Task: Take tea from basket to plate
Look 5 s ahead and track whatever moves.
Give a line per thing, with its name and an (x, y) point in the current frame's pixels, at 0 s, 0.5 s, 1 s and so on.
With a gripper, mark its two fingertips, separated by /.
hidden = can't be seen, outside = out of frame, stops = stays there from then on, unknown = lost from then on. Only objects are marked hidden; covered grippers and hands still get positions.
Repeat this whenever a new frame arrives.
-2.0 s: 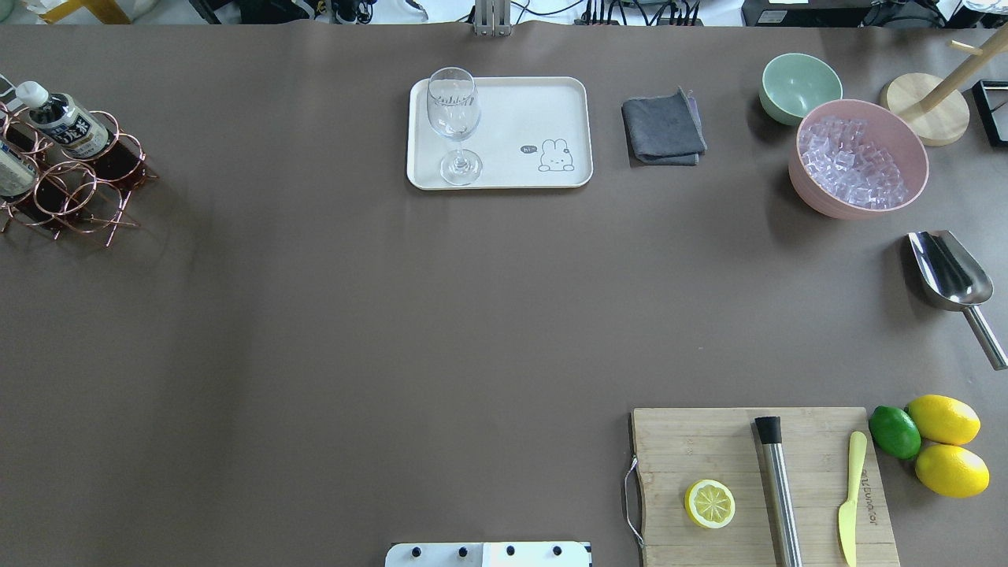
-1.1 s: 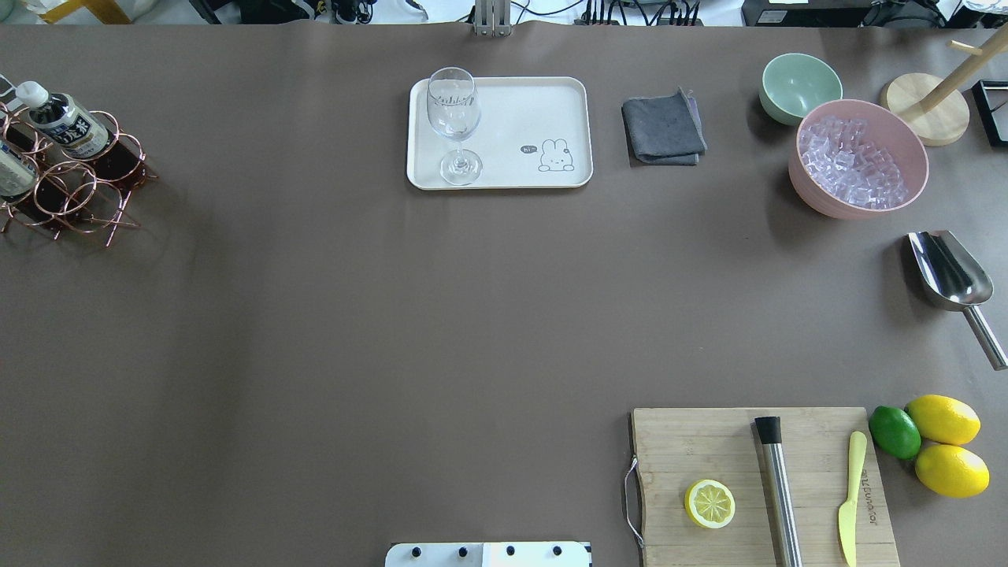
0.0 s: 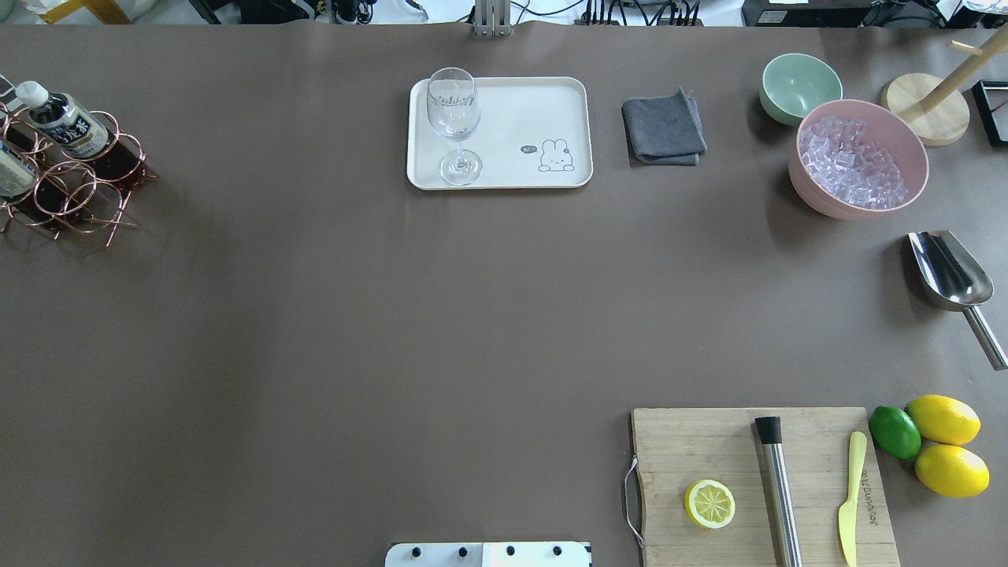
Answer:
robot's right gripper: outside outside outside outside outside (971, 190)/outside (916, 196)/(966, 170) (825, 211)/(868, 181) (744, 229)/(783, 194) (742, 240)/(780, 204) (754, 249)/(789, 212)

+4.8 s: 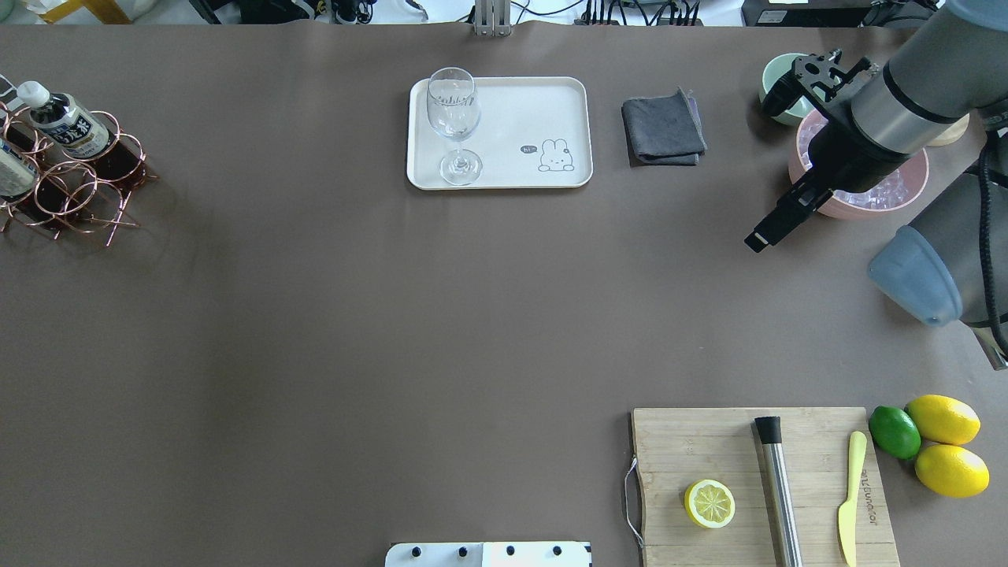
copper wire basket: (57, 170) (74, 141) (179, 167) (289, 182) (369, 225) (431, 259) (469, 281) (473, 285) (470, 285) (472, 282) (479, 294)
white-capped tea bottle: (82, 135) (111, 89) (246, 112) (349, 126) (425, 167) (484, 203) (521, 231) (527, 240) (526, 244) (526, 240) (534, 251)
white-capped tea bottle: (19, 181) (39, 149) (170, 177) (287, 197) (367, 240) (429, 276) (469, 303) (473, 307) (470, 306) (472, 302) (480, 312)
white-capped tea bottle: (3, 135) hidden (89, 116) (199, 142) (281, 190) (346, 228) (389, 253) (397, 254) (398, 250) (398, 248) (406, 259)
robot's left gripper: outside outside (50, 19)/(51, 0) (207, 70)/(207, 52) (332, 149)/(330, 130) (393, 203)/(391, 185) (431, 225)/(429, 207) (437, 221)/(435, 204) (444, 222)/(442, 205) (450, 222)/(448, 205) (465, 236)/(463, 219)

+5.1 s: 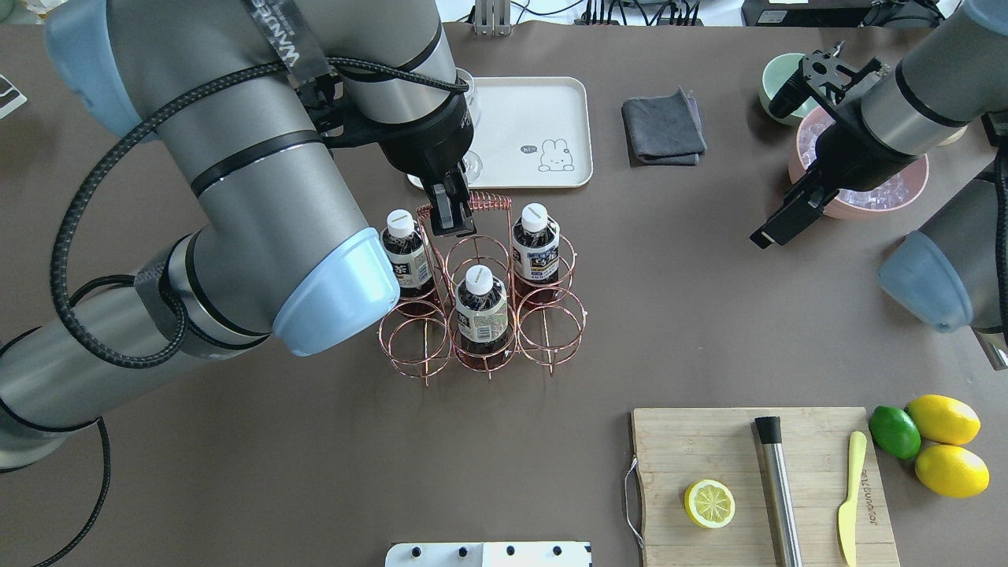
robot's right gripper: (755, 244)/(787, 204) (758, 235)/(790, 192) (752, 229)/(782, 183) (753, 201)/(787, 153) (736, 183)/(772, 134) (717, 182)/(755, 135) (669, 198)/(705, 151) (608, 235)/(641, 185) (552, 239)/(587, 189) (532, 241)/(567, 192) (525, 248)/(555, 206)

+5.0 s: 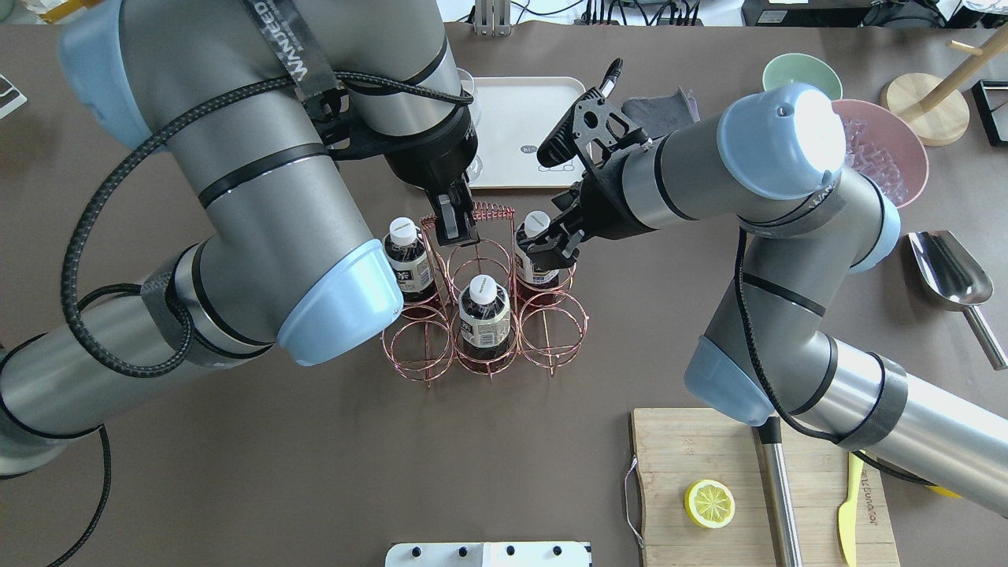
white-capped tea bottle: (539, 258) (539, 258) (539, 258) (539, 258) (539, 259) (539, 261) (539, 263) (540, 267) (543, 260) (552, 239) (554, 214)
robot's right gripper: (525, 248)/(556, 205) (525, 247)/(553, 208) (527, 243)/(551, 209) (524, 239)/(547, 209) (524, 238)/(545, 210) (525, 236)/(543, 213) (530, 237)/(543, 218) (532, 243)/(545, 224) (533, 244)/(545, 223) (547, 217)/(559, 197) (553, 188)/(566, 168)

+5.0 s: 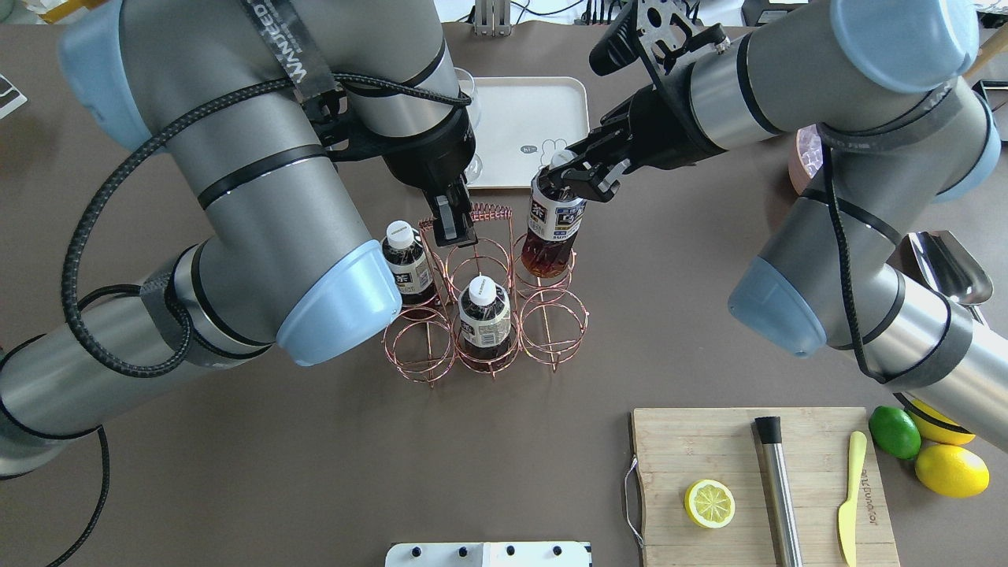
copper wire basket: (484, 301) (484, 301) (484, 299) (474, 286) (406, 234) (290, 213) (173, 192) (98, 229) (61, 222) (34, 197) (22, 177)
white-capped tea bottle: (554, 216) (551, 186) (565, 123) (566, 65) (556, 45) (546, 51) (536, 57) (534, 75) (537, 85) (541, 92) (543, 96)
white-capped tea bottle: (485, 323) (485, 323) (484, 322) (477, 308) (410, 259) (288, 238) (166, 216) (69, 243) (32, 238) (13, 220) (3, 200)
white-capped tea bottle: (409, 268) (409, 268) (408, 268) (398, 261) (325, 212) (204, 180) (82, 147) (29, 178) hidden hidden hidden
robot's left gripper: (467, 247)/(465, 230) (467, 247)/(465, 230) (465, 246)/(463, 229) (449, 232)/(446, 215) (357, 182)/(354, 164) (220, 127)/(219, 108) (44, 105)/(48, 86) outside outside outside outside
robot's right gripper: (553, 190)/(566, 170) (548, 142)/(562, 123) (554, 77)/(571, 58) (564, 23)/(581, 5) outside outside outside (523, 32)/(537, 18) (536, 50)/(549, 35) (539, 59)/(553, 44) (535, 63)/(549, 48)

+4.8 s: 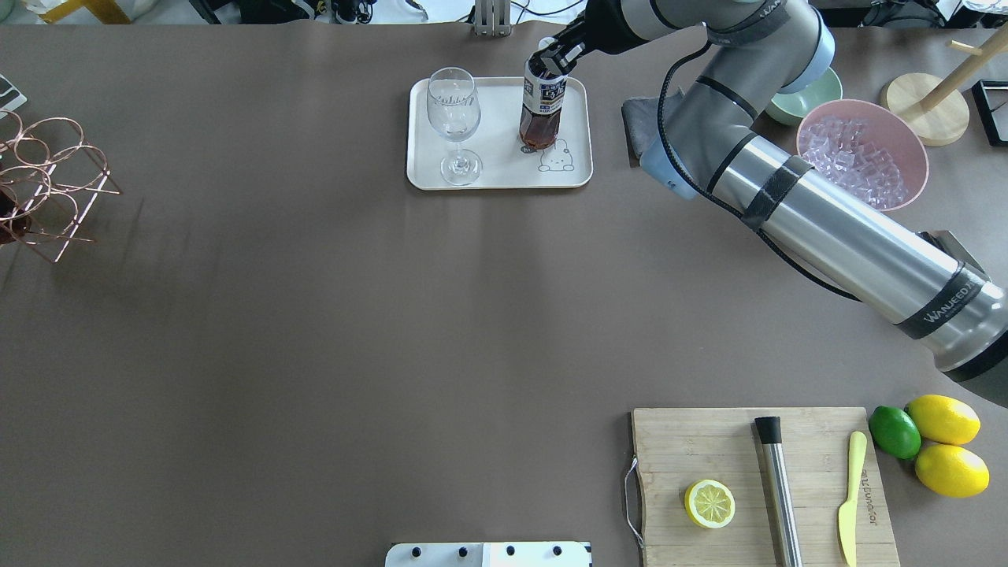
copper wire basket: (16, 181) (34, 169) (55, 154) (75, 138) (66, 151) stops
white-capped tea bottle: (0, 208) (9, 186) (23, 164) (49, 153) (30, 169) stops
white-capped tea bottle: hidden hidden (4, 119) (23, 100) (13, 107) stops
robot's right gripper: (537, 62)/(550, 47) (527, 68)/(553, 38) (521, 68)/(557, 27) (554, 50)/(594, 8) (654, 48)/(699, 7) (789, 90)/(840, 57) (914, 134)/(973, 108) outside outside outside outside

